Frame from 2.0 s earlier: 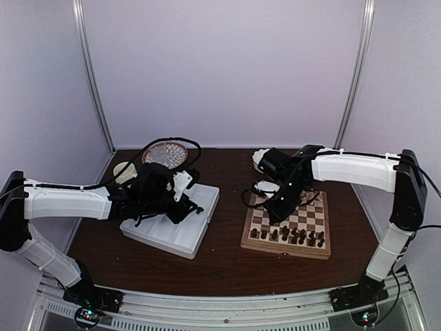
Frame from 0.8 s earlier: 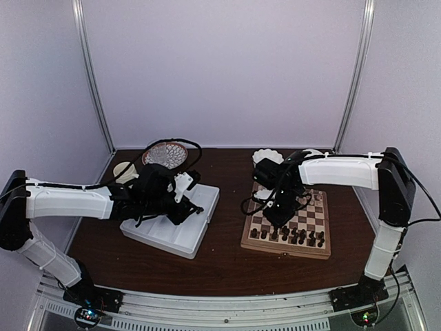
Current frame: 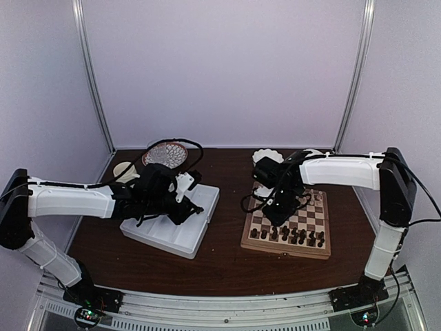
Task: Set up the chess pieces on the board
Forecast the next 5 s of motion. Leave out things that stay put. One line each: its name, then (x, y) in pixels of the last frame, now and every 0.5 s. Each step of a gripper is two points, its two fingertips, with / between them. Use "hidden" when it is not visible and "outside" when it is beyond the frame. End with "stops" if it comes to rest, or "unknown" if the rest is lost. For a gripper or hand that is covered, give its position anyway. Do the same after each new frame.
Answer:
dark chess pawn: (200, 210) (200, 210) (200, 210) hidden hidden (201, 205) (201, 205) (200, 206) (199, 207) (196, 197) (197, 198)
robot's left gripper: (189, 202)/(197, 209) (192, 206)/(197, 210) (194, 208)/(198, 211) (198, 212)/(201, 215) (198, 209)/(202, 212) (194, 208)/(199, 211) (198, 197)/(204, 203) (200, 201)/(205, 207) (201, 203)/(203, 206) (196, 193)/(200, 196) (196, 191)/(200, 192)
robot's right gripper: (274, 224)/(279, 220) (275, 194)/(282, 191) (274, 188)/(280, 184) (274, 188)/(280, 184) (273, 187)/(280, 184) (272, 187)/(279, 184) (271, 187)/(278, 184) (270, 189)/(277, 185) (270, 188)/(276, 185) (263, 196)/(269, 192) (239, 205)/(245, 199)

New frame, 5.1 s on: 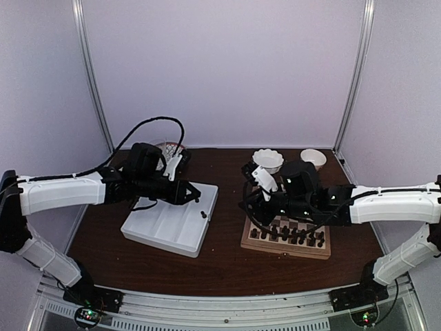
dark chess pawn: (197, 199) (201, 188) (205, 189) (207, 188) (207, 188) (207, 188) hidden hidden hidden hidden hidden
robot's left gripper: (196, 193)/(200, 194) (201, 183)/(203, 183) (204, 185)/(207, 184) (207, 184)/(209, 183) (207, 184)/(209, 182) (206, 185)/(209, 184) (206, 185)/(208, 183) (196, 185)/(203, 182) (186, 187)/(197, 191) (183, 191)/(195, 202) (179, 201)/(191, 212)
robot's right gripper: (238, 206)/(244, 200) (224, 203)/(231, 197) (214, 209)/(228, 200) (215, 205)/(230, 196) (206, 200)/(219, 192) (201, 194)/(211, 189) (205, 191)/(209, 189) (224, 189)/(227, 187) (249, 193)/(252, 192) (257, 207)/(259, 206) (261, 219)/(263, 218)

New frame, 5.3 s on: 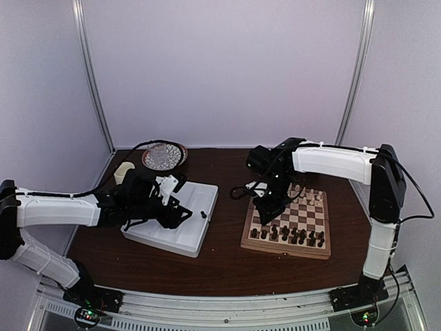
robot's left gripper: (179, 203)/(191, 214) (178, 204)/(191, 214) (178, 206)/(190, 217) (178, 206)/(190, 217) (178, 206)/(190, 217) (180, 207)/(191, 217) (182, 205)/(193, 211) (191, 207)/(199, 208) (192, 207)/(202, 206) (196, 213)/(206, 211) (196, 215)/(203, 214)
robot's right gripper: (264, 223)/(266, 222) (265, 226)/(267, 225) (266, 227)/(269, 226) (265, 228)/(268, 226) (264, 228)/(269, 226) (265, 222)/(271, 219) (263, 192)/(270, 188) (267, 180)/(274, 176) (273, 174)/(280, 171) (270, 173)/(278, 170) (270, 173)/(277, 170)

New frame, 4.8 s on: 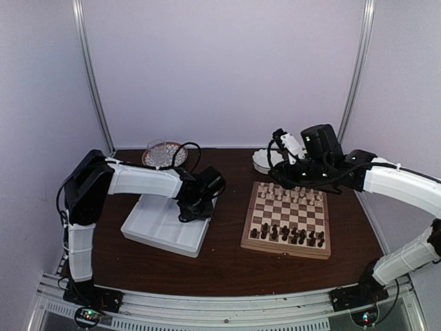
dark chess pawn: hidden hidden hidden hidden (210, 220) (210, 219) (209, 218) (212, 216) (231, 216) (251, 215) (257, 220)
robot's left gripper: (195, 215)/(204, 214) (197, 215)/(201, 214) (191, 211)/(194, 211) (192, 212)/(195, 214) (209, 219)/(211, 221) (208, 218)/(210, 221) (207, 215)/(209, 218) (204, 211)/(209, 219) (196, 204)/(206, 214) (191, 201)/(202, 211) (194, 204)/(204, 214)
robot's right gripper: (270, 173)/(277, 170) (270, 175)/(277, 171) (264, 177)/(272, 173) (236, 185)/(243, 183) (213, 204)/(220, 203) (210, 212)/(216, 212) (208, 215)/(211, 215) (209, 214)/(210, 214) (239, 201)/(241, 200) (255, 206)/(256, 205) (258, 221)/(260, 220)

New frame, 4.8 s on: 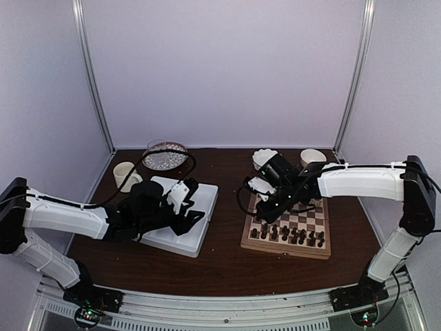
robot's left gripper: (194, 204)/(204, 214) (194, 204)/(204, 215) (195, 205)/(204, 215) (195, 205)/(204, 215) (186, 195)/(198, 206) (133, 178)/(159, 187) (116, 182)/(142, 188) (101, 190)/(124, 193) (105, 189)/(126, 192) (109, 191)/(130, 195) (109, 191)/(131, 195)
robot's right gripper: (259, 216)/(260, 214) (259, 224)/(260, 222) (256, 224)/(258, 223) (255, 225)/(260, 220) (271, 195)/(282, 188) (321, 177)/(349, 176) (338, 182)/(364, 183) (326, 185)/(349, 184) (329, 180)/(353, 181) stops

